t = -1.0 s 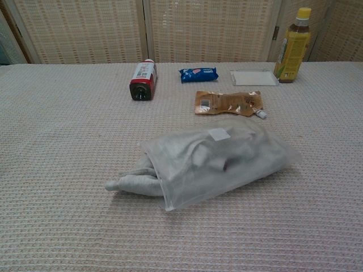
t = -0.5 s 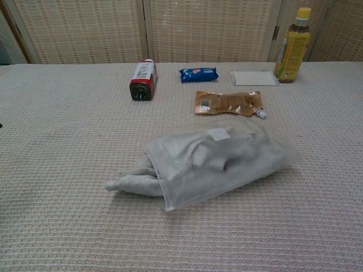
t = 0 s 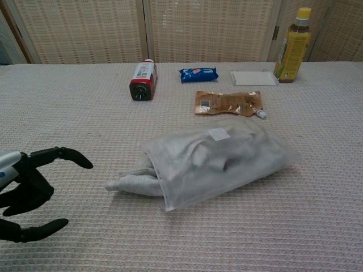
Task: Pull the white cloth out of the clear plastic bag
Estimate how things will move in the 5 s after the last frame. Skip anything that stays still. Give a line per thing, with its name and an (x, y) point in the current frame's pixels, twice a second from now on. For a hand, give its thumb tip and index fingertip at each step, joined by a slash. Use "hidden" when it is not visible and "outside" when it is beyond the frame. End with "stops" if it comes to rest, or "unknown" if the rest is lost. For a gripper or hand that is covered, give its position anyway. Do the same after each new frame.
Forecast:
white cloth: (204, 163) (204, 163) (204, 163) (204, 163) (204, 163) (204, 163) (202, 162) (200, 162) (197, 162) (194, 160) (179, 155)
clear plastic bag: (214, 160) (214, 160) (214, 160) (214, 160) (214, 160) (214, 160) (213, 160) (211, 160) (209, 159) (207, 156) (232, 149)
left robot hand: (68, 221)/(92, 167) (126, 215)/(143, 183) (139, 201)/(152, 172) (138, 182)/(141, 176) (142, 186)/(146, 178) (140, 183)/(143, 175) (136, 181)/(139, 173) (132, 178)/(136, 170) (130, 176)/(134, 168) (127, 172)/(131, 165) (103, 157)/(107, 150)
right robot hand: outside outside outside outside outside (353, 169)/(351, 146) (306, 164)/(311, 147) (287, 167)/(291, 150) (281, 166)/(284, 151) (281, 157)/(284, 151) (306, 150)/(309, 143)

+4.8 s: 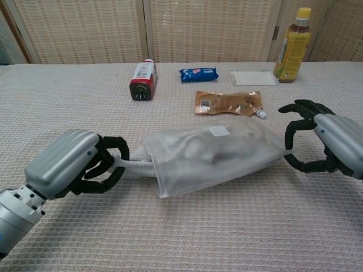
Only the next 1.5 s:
white cloth: (190, 158) (162, 152) (142, 158) (139, 160)
clear plastic bag: (211, 154) (264, 141) (294, 141) (302, 147)
left robot hand: (123, 168)/(126, 160) (75, 141)/(78, 135) (56, 146)/(64, 126) (11, 145)/(35, 105)
right robot hand: (285, 156)/(289, 149) (336, 141)/(340, 135) outside outside

